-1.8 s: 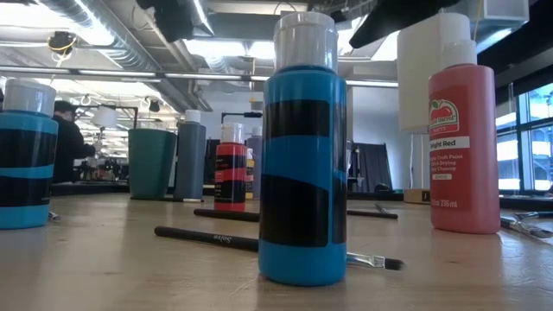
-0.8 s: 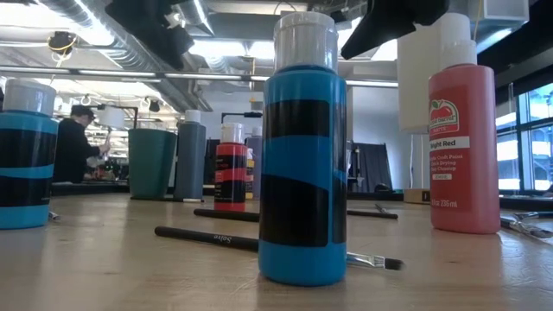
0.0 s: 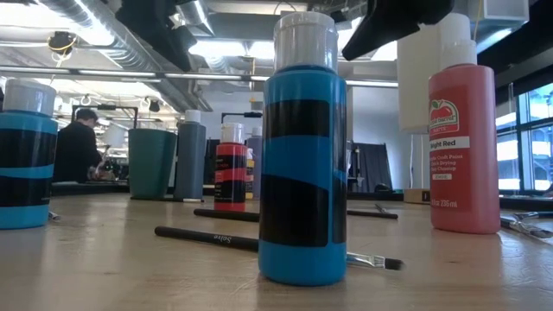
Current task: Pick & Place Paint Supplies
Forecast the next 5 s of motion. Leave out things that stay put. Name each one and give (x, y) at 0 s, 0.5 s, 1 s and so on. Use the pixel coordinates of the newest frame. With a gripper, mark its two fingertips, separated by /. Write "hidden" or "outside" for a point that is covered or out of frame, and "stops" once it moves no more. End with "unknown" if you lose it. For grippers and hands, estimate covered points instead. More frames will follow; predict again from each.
robot's left gripper: (188, 69)/(174, 57) (192, 67)/(179, 55) (196, 76)/(180, 67) (209, 113)/(194, 109) (210, 162)/(201, 163) (212, 166)/(202, 166) (206, 157)/(193, 161) (214, 154)/(199, 158) (213, 165)/(200, 167) (208, 191)/(195, 195) (208, 193)/(200, 197)

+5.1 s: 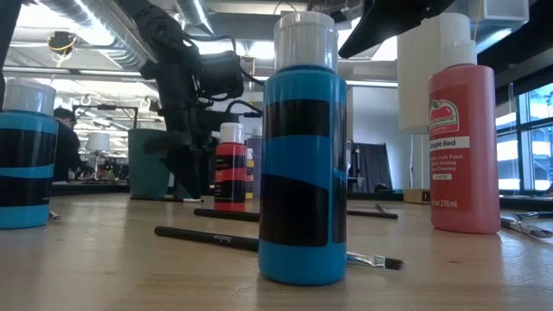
robot's left gripper: (207, 193)/(199, 197) (207, 194)/(199, 197) (204, 199)/(196, 202) (204, 201)/(196, 204) (203, 201)/(196, 205) (202, 202)/(195, 205) (202, 203)/(195, 206) (197, 210)/(190, 212) stops

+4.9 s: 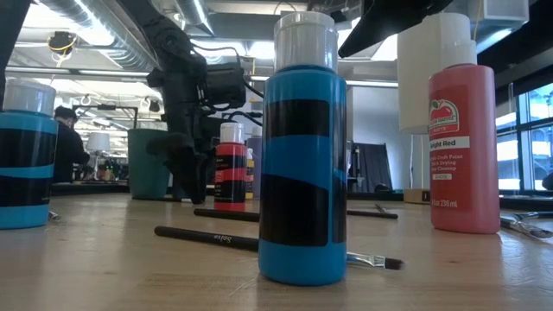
black-handled paintbrush: (167, 200) (161, 198) (164, 186) (183, 115) (184, 77) (173, 62) (166, 70) (162, 92) (157, 115) (156, 123) (156, 124)
robot's left gripper: (196, 211)/(193, 212) (195, 211)/(195, 211) (205, 186)/(205, 186) (213, 140)/(212, 140) (214, 24)/(214, 24) (188, 6)/(188, 6) (169, 32)/(169, 32) (165, 61)/(165, 61) (162, 78)/(162, 78) (163, 86)/(163, 86) (163, 88)/(163, 88)
robot's right gripper: (342, 55)/(339, 56) (342, 55)/(339, 56) (348, 53)/(340, 58) (350, 54)/(342, 60) (352, 57)/(343, 62) (349, 56)/(342, 62) (339, 76)/(337, 78) (334, 83)/(333, 84) (326, 79)/(327, 81) stops

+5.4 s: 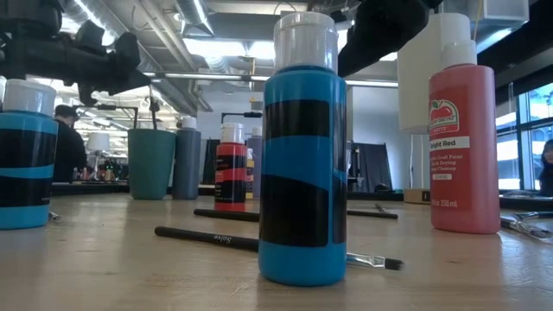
robot's left gripper: (152, 83)/(152, 83) (157, 92)/(157, 91) (157, 91)/(161, 89) (163, 65)/(166, 60) (170, 30)/(168, 23) (174, 44)/(174, 37) (176, 43)/(176, 35) (179, 53)/(179, 41) (180, 71)/(182, 66) (181, 98)/(186, 96) (182, 98)/(187, 95)

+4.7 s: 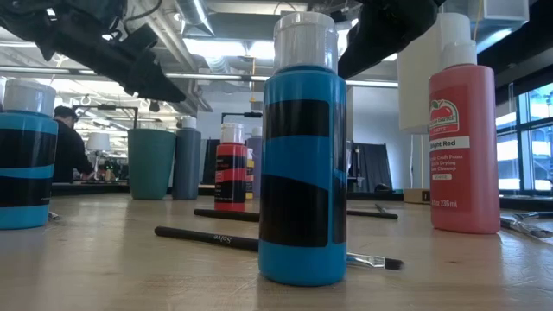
robot's left gripper: (181, 101)/(186, 99) (182, 100)/(187, 97) (183, 99)/(188, 96) (186, 101)/(186, 98) (185, 102)/(186, 100) (185, 102)/(186, 100) (184, 103)/(187, 99) (175, 107)/(186, 103) (181, 108)/(193, 102) (183, 119)/(196, 111) (183, 118)/(197, 113)

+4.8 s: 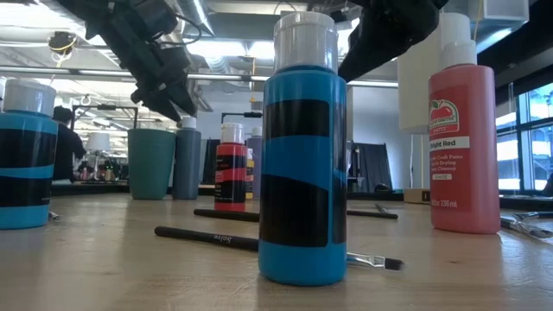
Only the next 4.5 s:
robot's left gripper: (181, 121)/(194, 115) (183, 117)/(197, 113) (184, 117)/(198, 112) (184, 117)/(198, 112) (183, 116)/(197, 112) (184, 116)/(198, 112) (179, 123)/(196, 117) (180, 129)/(199, 124) (187, 129)/(205, 126) (186, 130)/(205, 127)

